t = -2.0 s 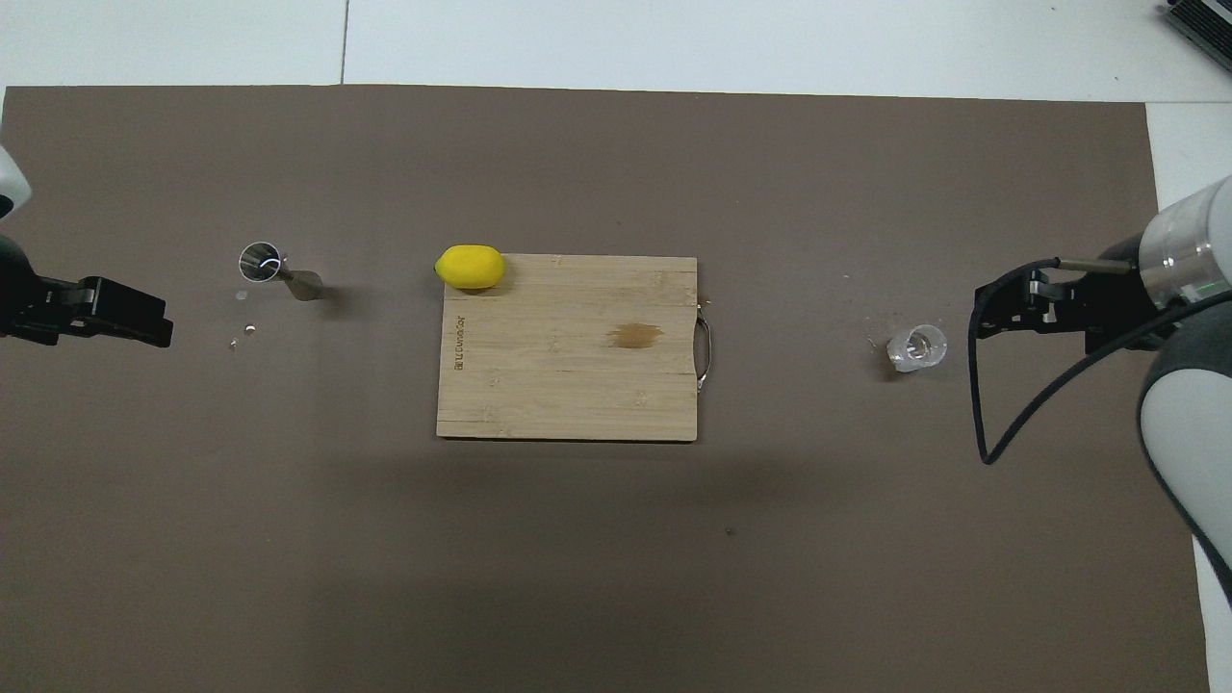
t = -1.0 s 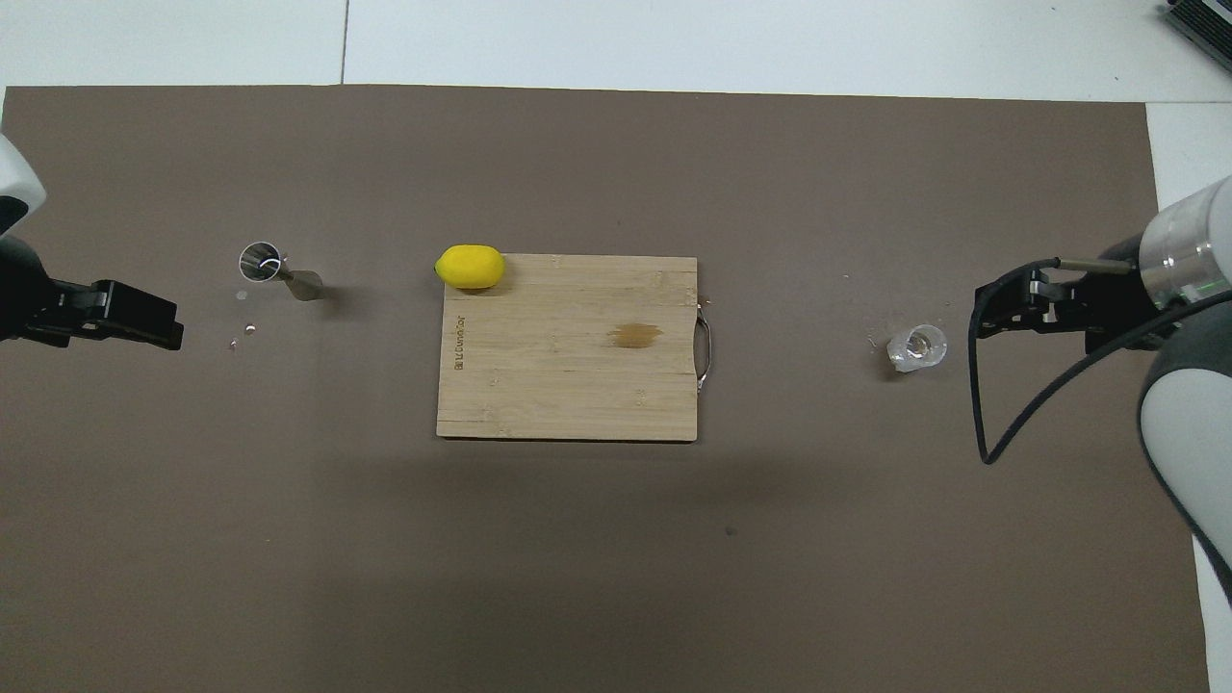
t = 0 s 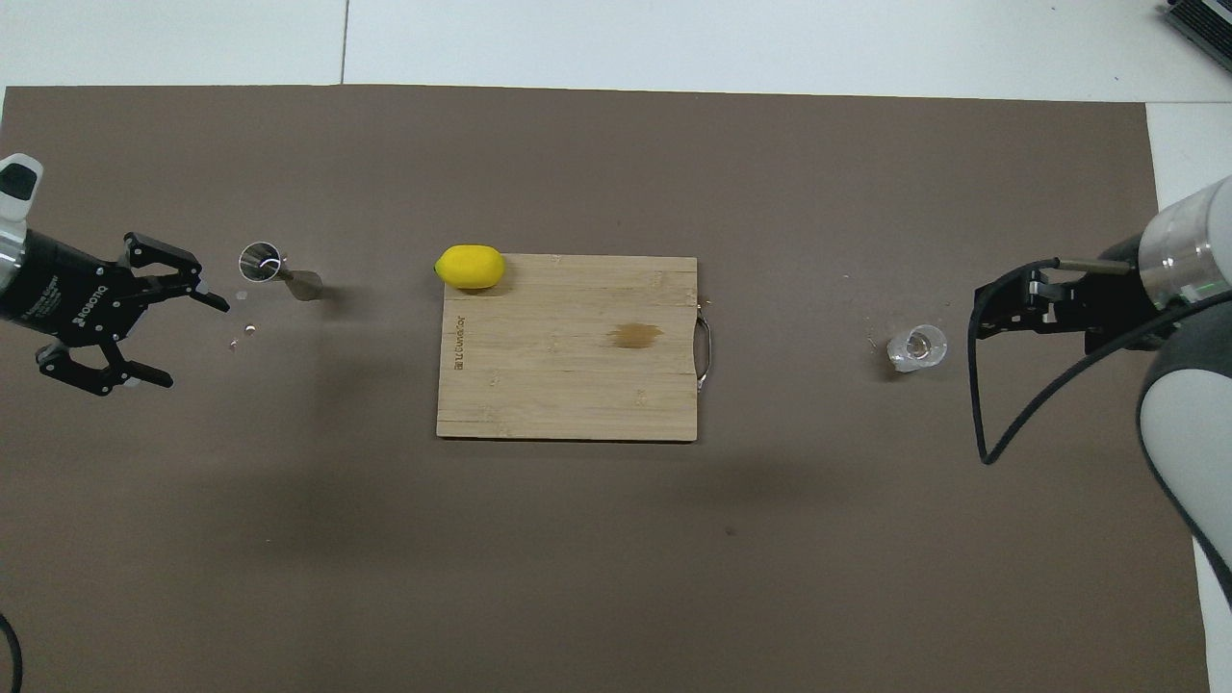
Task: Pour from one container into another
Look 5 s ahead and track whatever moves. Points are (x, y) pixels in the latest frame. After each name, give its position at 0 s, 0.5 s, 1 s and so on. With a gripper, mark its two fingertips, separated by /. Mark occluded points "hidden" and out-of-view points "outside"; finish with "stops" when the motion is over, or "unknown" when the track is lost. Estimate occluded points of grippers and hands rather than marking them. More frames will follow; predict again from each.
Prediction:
metal jigger: (279, 271) (279, 271) (279, 271) (279, 271) (279, 271) (277, 270) (288, 259) (348, 233) (491, 238) (575, 269) (633, 277)
robot's left gripper: (221, 307)/(168, 376) (203, 271)/(205, 349) (189, 248)/(223, 309) (218, 242)/(256, 298) (238, 236)/(277, 287) (248, 241)/(276, 277) (255, 244)/(276, 271) (328, 199)/(345, 235) (495, 209)/(513, 245) (591, 260)/(613, 292) (623, 257)/(645, 288)

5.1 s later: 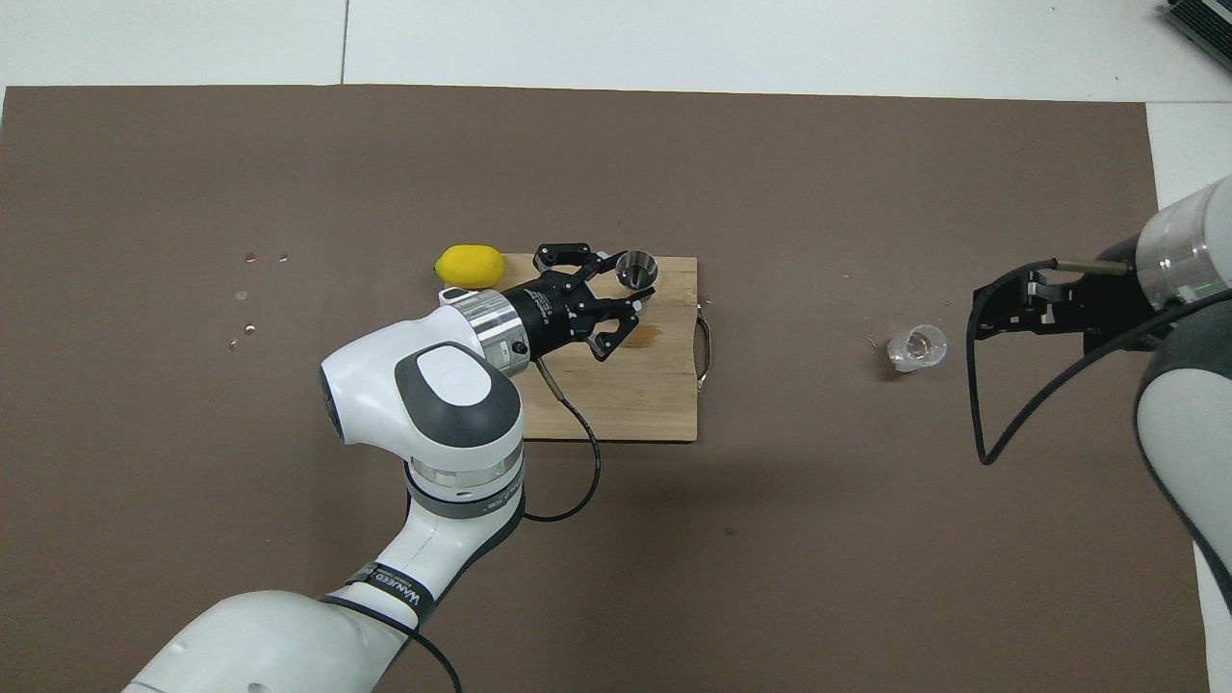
robot's left gripper: (625, 255)/(647, 286) (632, 249)/(654, 279) (616, 239)/(655, 294) (599, 225)/(642, 292) (515, 234)/(535, 314) (384, 228)/(380, 309) (281, 206)/(235, 275) (213, 277)/(123, 294) (153, 327)/(49, 322) (161, 329)/(56, 322) (147, 340)/(44, 337)
robot's right gripper: (1085, 343)/(981, 328) (1085, 343)/(981, 328) (1094, 343)/(990, 326) (1096, 340)/(992, 321) (1101, 333)/(1007, 285) (1071, 319)/(1008, 249) (988, 314)/(960, 243) (979, 345)/(962, 275) (969, 364)/(954, 300) (947, 376)/(933, 312) (935, 390)/(918, 327)

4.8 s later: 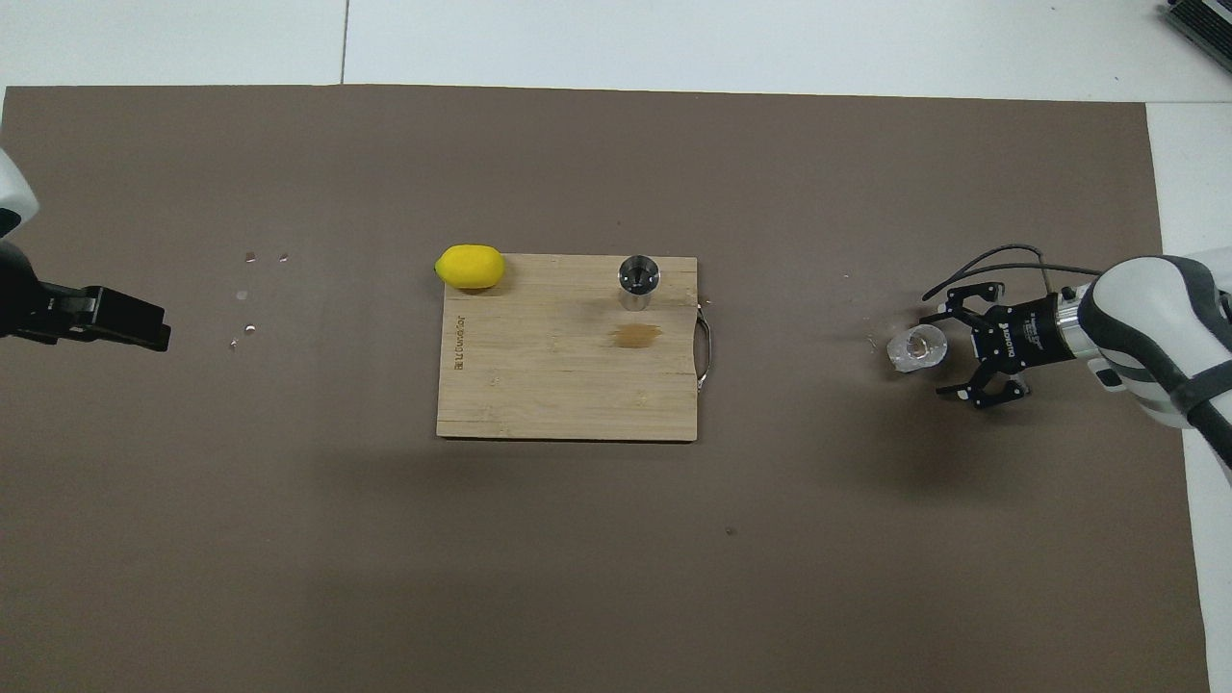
small clear glass: (916, 348) (916, 348) (916, 356) (901, 331) (854, 279) (775, 241) (717, 233) (681, 244) (670, 250) (664, 253) (659, 259)
robot's right gripper: (937, 389)/(921, 325) (930, 387)/(914, 325) (921, 372)/(912, 339) (908, 352)/(902, 317) (853, 302)/(851, 266) (784, 267)/(787, 230) (726, 260)/(730, 222) (698, 269)/(697, 230) (694, 269)/(689, 230) stops

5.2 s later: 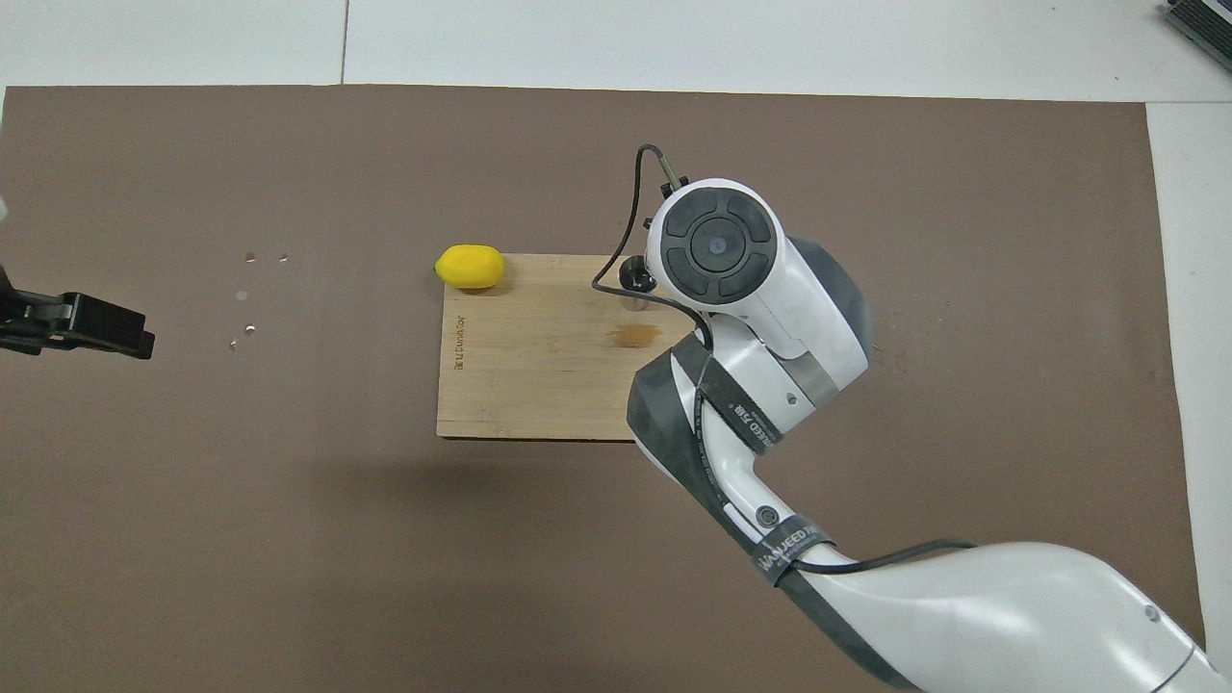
small clear glass: (658, 262) hidden hidden hidden hidden hidden (699, 246) (796, 261) (870, 302) (897, 333) (899, 336)
robot's right gripper: (702, 265)/(688, 228) (705, 263)/(689, 226) (705, 263)/(687, 227) (704, 261)/(686, 226) (706, 268)/(688, 232) (705, 267)/(693, 228) (724, 263)/(718, 224) (817, 277)/(812, 241) (877, 325)/(870, 291) (903, 349)/(896, 316) (935, 346)/(933, 335)

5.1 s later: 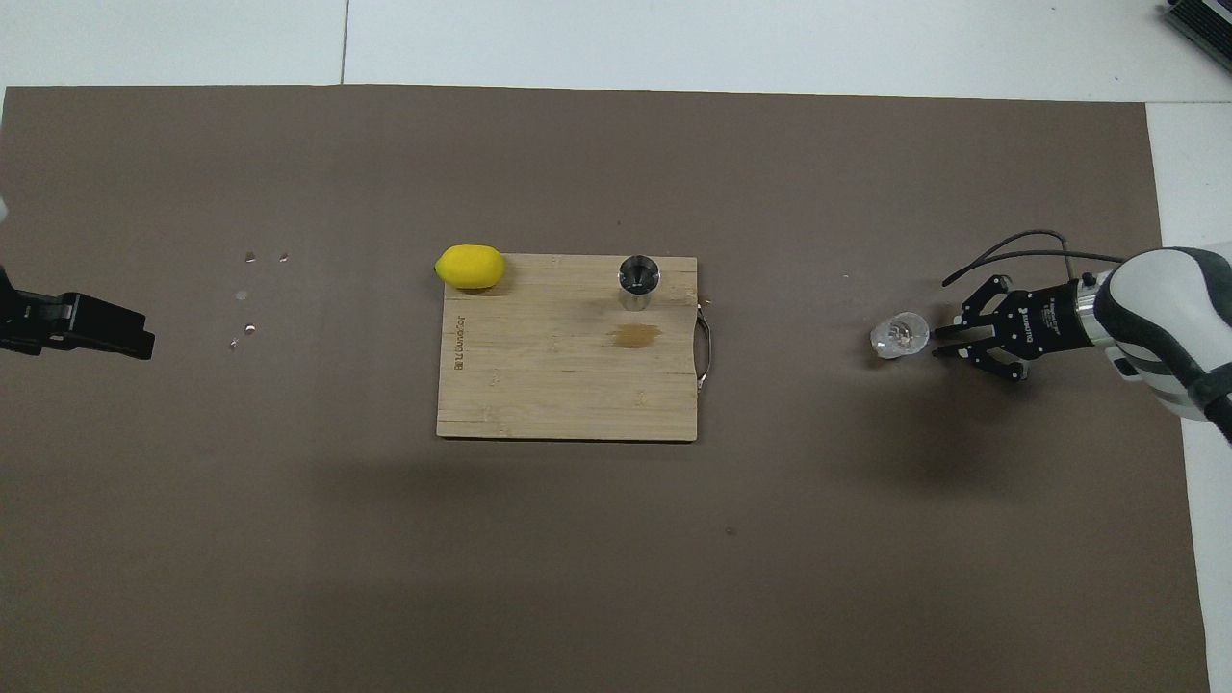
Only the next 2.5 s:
robot's right gripper: (940, 348)/(937, 334) (1002, 360)/(985, 295) (981, 374)/(919, 328) (1002, 338)/(916, 327) (1067, 291)/(962, 288) (1108, 321)/(995, 322)

